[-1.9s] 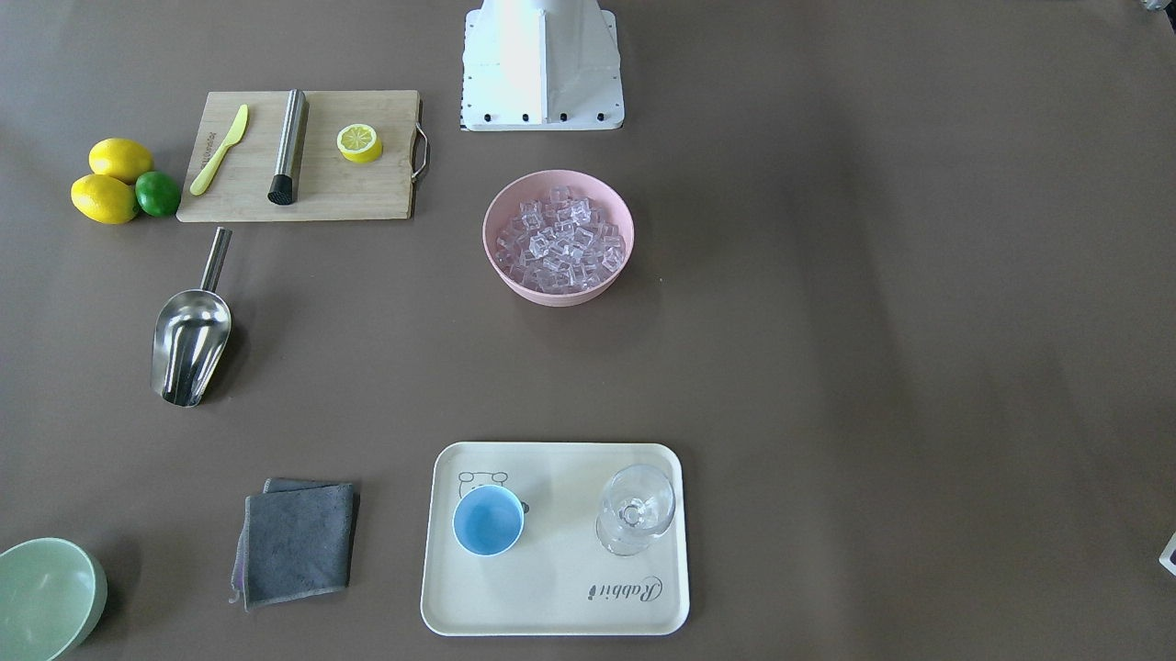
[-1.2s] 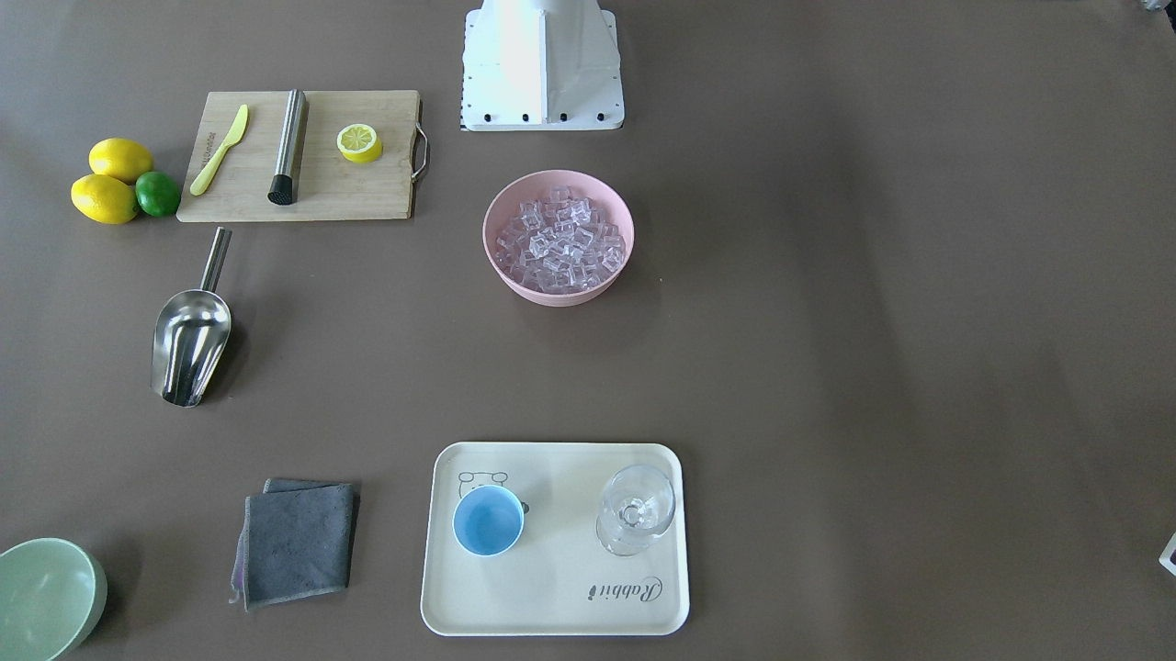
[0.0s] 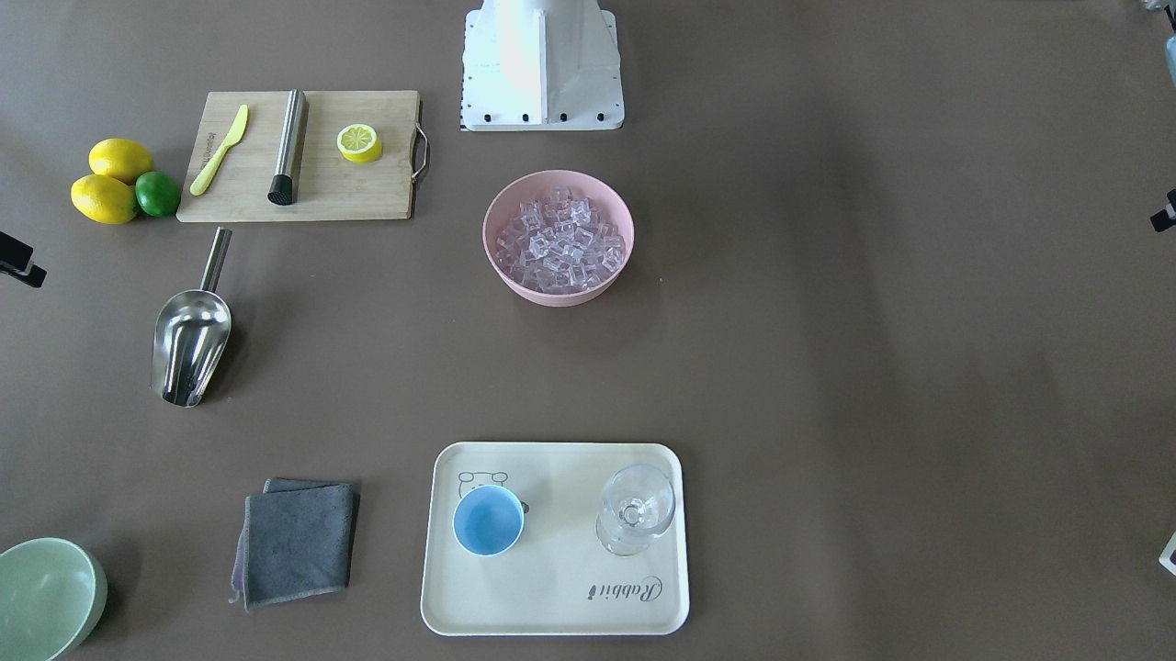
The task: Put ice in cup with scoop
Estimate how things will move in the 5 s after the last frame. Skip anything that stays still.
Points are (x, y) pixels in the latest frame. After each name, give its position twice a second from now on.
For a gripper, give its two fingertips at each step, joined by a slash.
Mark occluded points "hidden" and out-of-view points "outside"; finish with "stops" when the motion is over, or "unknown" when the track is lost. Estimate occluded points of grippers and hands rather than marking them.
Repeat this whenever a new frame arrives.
metal scoop: (195, 329) (195, 329) (195, 329) (195, 329) (192, 328) (192, 321) (216, 293) (240, 266) (270, 238) (313, 219) (370, 208)
robot's left gripper: outside/(1121, 223) (1091, 253)/(1031, 235) (940, 268)/(885, 228) (809, 250)/(772, 193) (777, 238)/(746, 177) (769, 232)/(743, 168) (771, 234)/(745, 171) (766, 251)/(745, 189) (727, 257)/(707, 201) (687, 238)/(667, 189) (683, 244)/(663, 197)
robot's right gripper: (67, 281)/outside (164, 282)/(104, 271) (233, 272)/(176, 262) (248, 266)/(191, 256) (243, 266)/(213, 261) (235, 257)/(221, 255) (217, 230)/(201, 232) (196, 222)/(179, 231) (193, 218)/(183, 231) (186, 206)/(181, 222) (257, 188)/(256, 205)

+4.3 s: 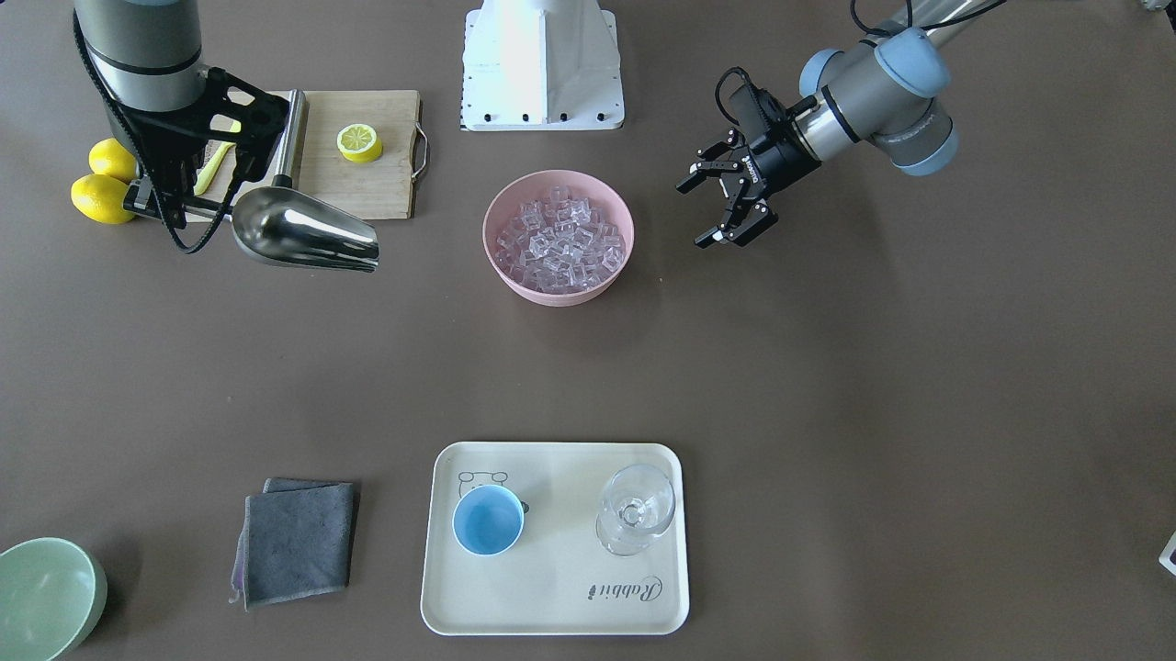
metal scoop: (285, 224) (342, 213) (399, 203) (452, 193) (454, 199) (456, 205) (459, 209) (463, 212) (472, 217) (486, 224) (495, 229)
robot's left gripper: (700, 246)/(680, 194) (684, 240)/(663, 193) (677, 246)/(658, 199) (668, 255)/(651, 208) (651, 267)/(634, 219) (631, 273)/(616, 223) (624, 280)/(609, 230) stops
robot's right gripper: (190, 214)/(183, 229) (216, 202)/(213, 218) (291, 167)/(290, 185) (353, 161)/(353, 178) (363, 159)/(361, 176) (366, 161)/(364, 177) (375, 162)/(373, 179) (389, 170)/(386, 186) (401, 174)/(400, 190) (414, 192)/(412, 207) (414, 198)/(412, 212)

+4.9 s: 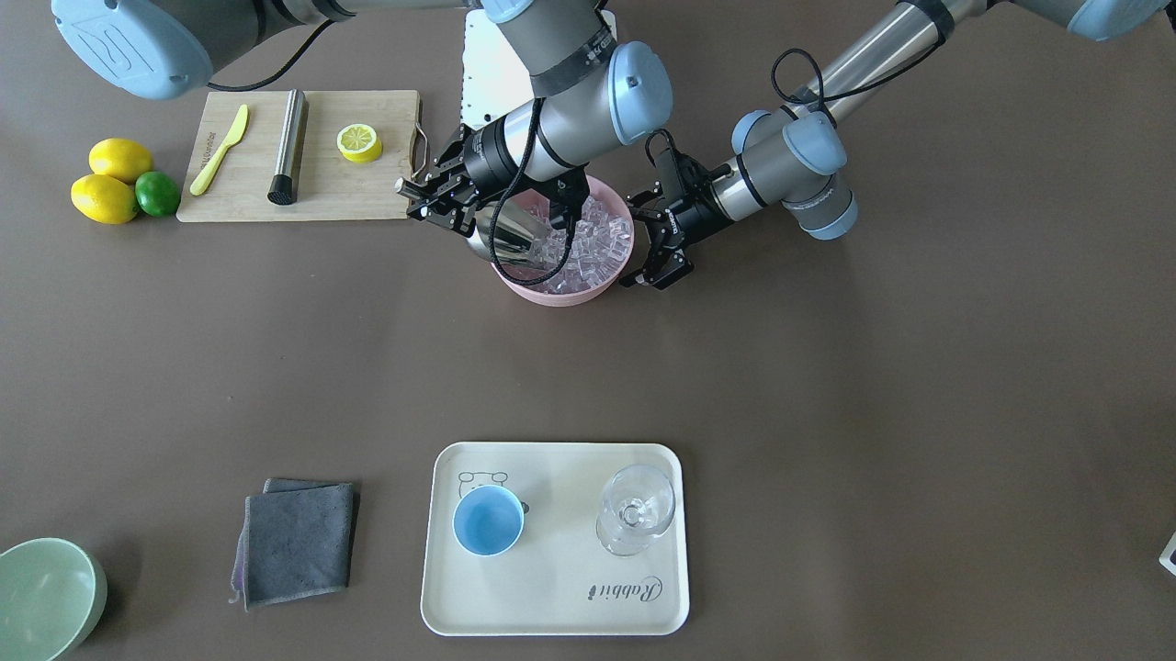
metal scoop: (494, 228) (496, 234) (498, 239) (498, 238) (500, 237) (507, 239) (511, 237) (512, 230) (512, 222) (497, 233) (466, 263)
few clear ice cubes: (555, 259) (552, 262) (550, 264) (553, 263) (557, 263) (566, 266) (571, 265) (571, 257) (570, 248) (551, 259) (509, 287)
robot's left gripper: (617, 282)/(602, 232) (617, 282)/(602, 231) (618, 280)/(603, 230) (619, 279)/(605, 229) (622, 284)/(608, 234) (634, 302)/(623, 249) (626, 312)/(619, 257) (619, 312)/(613, 257) (618, 313)/(614, 257) (620, 312)/(615, 257) (637, 301)/(631, 245)
robot's right gripper: (415, 198)/(413, 213) (414, 207)/(412, 221) (422, 213)/(418, 226) (421, 214)/(416, 227) (417, 210)/(412, 222) (430, 214)/(424, 226) (435, 212)/(429, 224) (430, 207)/(424, 219) (443, 206)/(436, 217) (428, 206)/(419, 217) (399, 250)/(384, 261)

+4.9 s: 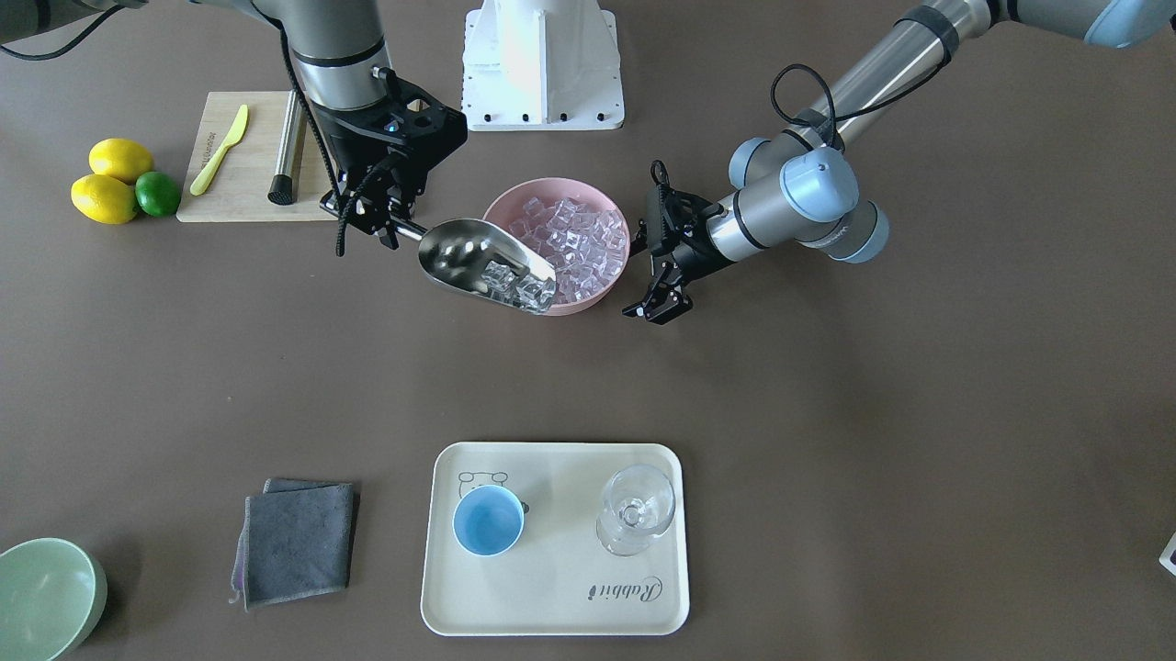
metal scoop: (470, 259) (442, 283) (413, 311) (386, 343) (385, 369) (403, 385) (414, 395) (421, 393) (427, 388) (440, 390) (445, 395)
few clear ice cubes: (518, 285) (461, 298) (417, 317) (393, 343) (392, 366) (408, 384) (418, 400) (425, 407) (435, 417) (456, 446) (476, 489)
robot's left gripper: (633, 305)/(627, 249) (679, 295)/(668, 239) (738, 303)/(715, 247) (840, 342)/(797, 291) (927, 361)/(870, 320) (987, 360)/(922, 323) (1082, 321)/(1013, 291) outside/(1117, 245) outside/(1158, 223) outside outside
robot's right gripper: (399, 247)/(386, 257) (402, 260)/(386, 271) (379, 267)/(362, 278) (347, 279)/(329, 288) (372, 277)/(353, 284) (393, 275)/(373, 280) (406, 282)/(386, 286) (421, 290)/(401, 294) (417, 277)/(397, 281) (428, 278)/(409, 282) (438, 285)/(418, 290)

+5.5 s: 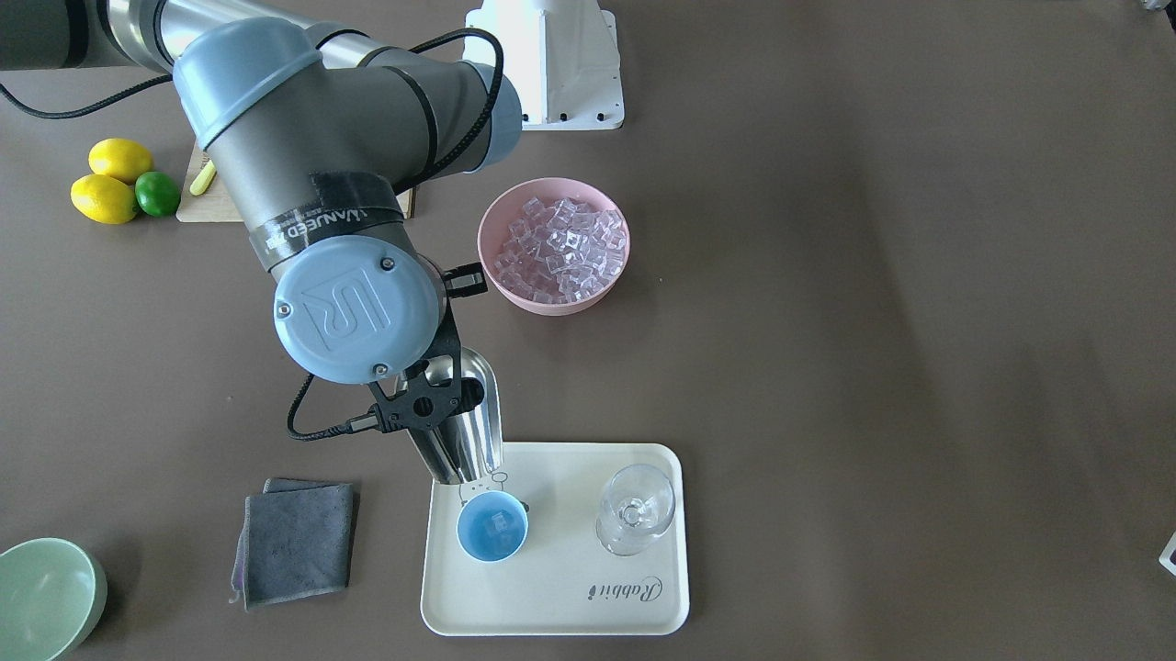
metal scoop: (450, 398) (338, 369) (256, 356) (187, 350) (169, 343) (191, 336) (204, 342) (207, 351) stops
robot's right gripper: (438, 287)/(418, 292) (368, 279)/(348, 284) (263, 251)/(243, 254) (196, 260)/(177, 261) (195, 265)/(177, 264) (223, 264)/(206, 263) (228, 271)/(211, 271) (235, 283)/(219, 283) (252, 284)/(202, 283) (219, 301)/(145, 297) (34, 320)/outside

